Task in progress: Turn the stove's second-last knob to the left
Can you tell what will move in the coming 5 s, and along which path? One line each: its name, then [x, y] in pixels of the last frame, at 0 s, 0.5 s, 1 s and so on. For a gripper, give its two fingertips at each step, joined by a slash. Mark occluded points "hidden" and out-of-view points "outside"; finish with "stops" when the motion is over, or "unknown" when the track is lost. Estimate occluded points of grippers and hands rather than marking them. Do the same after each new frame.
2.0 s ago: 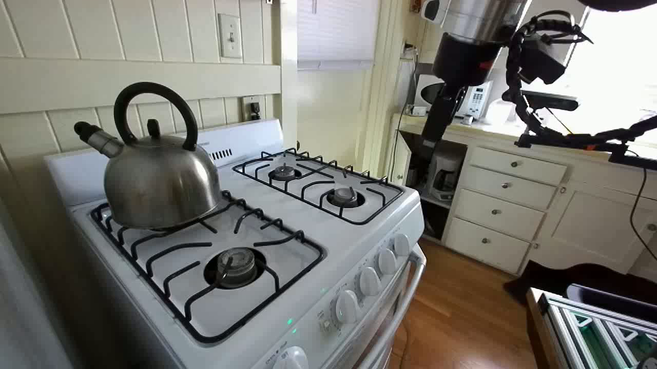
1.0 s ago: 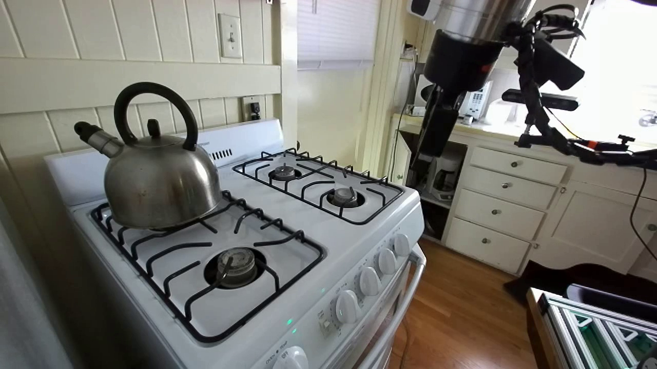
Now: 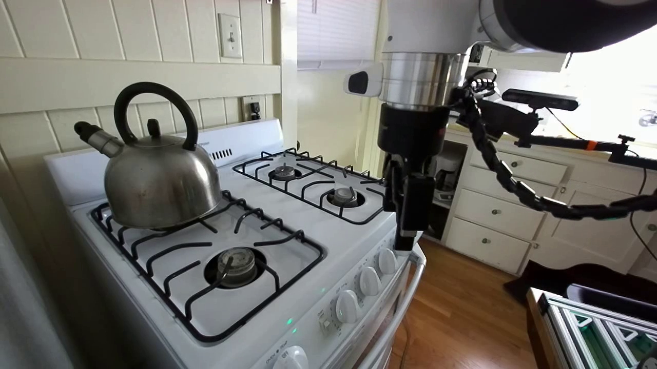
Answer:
gripper: [391, 211]/[403, 246] [391, 213]/[403, 248] [392, 247]/[403, 288] [383, 269]/[391, 316] [382, 269]/[388, 315] [387, 290]/[389, 340] [393, 282]/[380, 320] [392, 280]/[374, 314] [398, 273]/[372, 300] [407, 260]/[374, 279] [400, 259]/[367, 276]

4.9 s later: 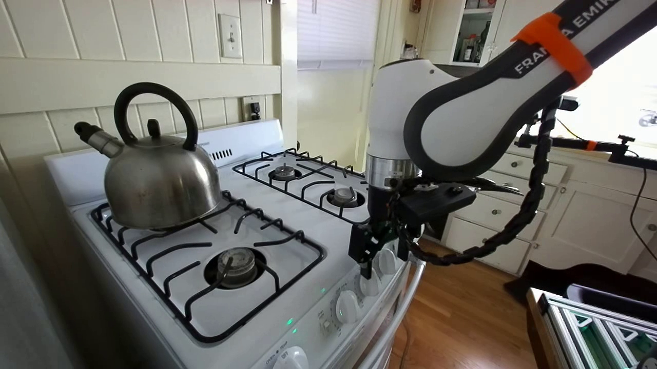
gripper: [402, 259]/[369, 276] [400, 258]/[367, 275] [397, 258]/[364, 271] [402, 254]/[370, 265] [406, 257]/[379, 270] [400, 262]/[388, 269] [404, 256]/[384, 268] [397, 261]/[392, 263] stops

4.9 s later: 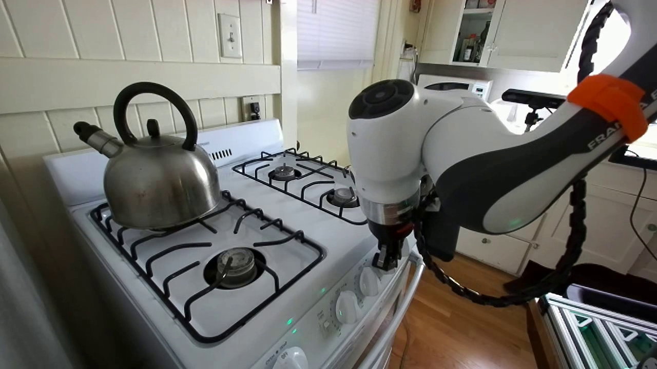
gripper: [395, 258]/[393, 263] [394, 257]/[393, 263] [394, 256]/[393, 263] [376, 249]/[376, 256] [376, 242]/[380, 267] [379, 226]/[382, 270] [388, 246]/[383, 292] [390, 266]/[370, 311] [411, 242]/[383, 276] [411, 242]/[383, 276] [421, 236]/[389, 263]

